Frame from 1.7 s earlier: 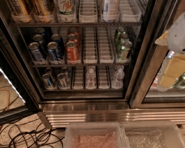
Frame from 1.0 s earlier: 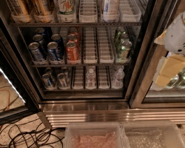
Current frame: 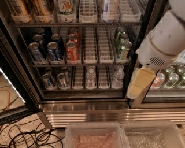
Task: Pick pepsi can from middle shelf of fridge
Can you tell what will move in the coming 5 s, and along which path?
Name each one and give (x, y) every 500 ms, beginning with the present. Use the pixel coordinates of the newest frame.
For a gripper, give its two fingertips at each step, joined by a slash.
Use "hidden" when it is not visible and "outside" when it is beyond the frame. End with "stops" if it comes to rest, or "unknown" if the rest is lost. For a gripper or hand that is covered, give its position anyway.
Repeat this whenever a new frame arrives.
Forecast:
robot gripper with yellow fingers: (131, 97)/(137, 52) (117, 104)/(124, 62) (102, 111)/(111, 72) (89, 115)/(101, 81) (78, 108)/(94, 82) (78, 107)/(94, 81) (72, 106)/(89, 82) (66, 102)/(83, 80) (65, 97)/(82, 77) (62, 95)/(80, 76) (52, 91)/(74, 74)

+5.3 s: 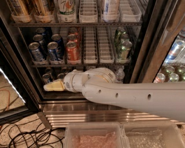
robot gripper with yellow fingers: (45, 88)/(68, 73) (46, 85)/(69, 70) (46, 81)/(70, 66) (45, 75)/(70, 60) (45, 70)/(70, 55) (38, 74)/(62, 59) (38, 73)/(62, 58) (43, 65)/(66, 52) (45, 61)/(66, 50) (44, 60)/(65, 50) (45, 59)/(64, 49)

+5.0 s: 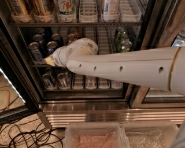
robot gripper with yellow fingers: (45, 59)/(64, 49) (46, 56)/(65, 47) (47, 54)/(66, 46) (47, 52)/(66, 45) (46, 52)/(65, 45) (46, 52)/(64, 45) (47, 51)/(62, 47) (47, 52)/(61, 48) (47, 53)/(61, 49) (46, 54)/(60, 49) (45, 55)/(59, 50)

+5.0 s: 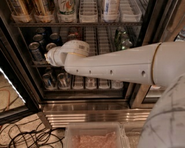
blue pepsi can: (53, 53) (52, 53) (51, 53) (51, 53) (51, 52) (52, 51) (56, 47) (56, 50) (51, 57) (47, 68) (51, 79)
robot gripper with yellow fingers: (45, 55)/(59, 50) (44, 55)/(58, 50) (44, 54)/(58, 50) (43, 54)/(57, 50) (43, 53)/(57, 49) (44, 51)/(58, 47) (47, 46)/(62, 42) (47, 49)/(62, 45) (42, 56)/(57, 51) (38, 66)/(53, 61) (43, 78)/(57, 72)

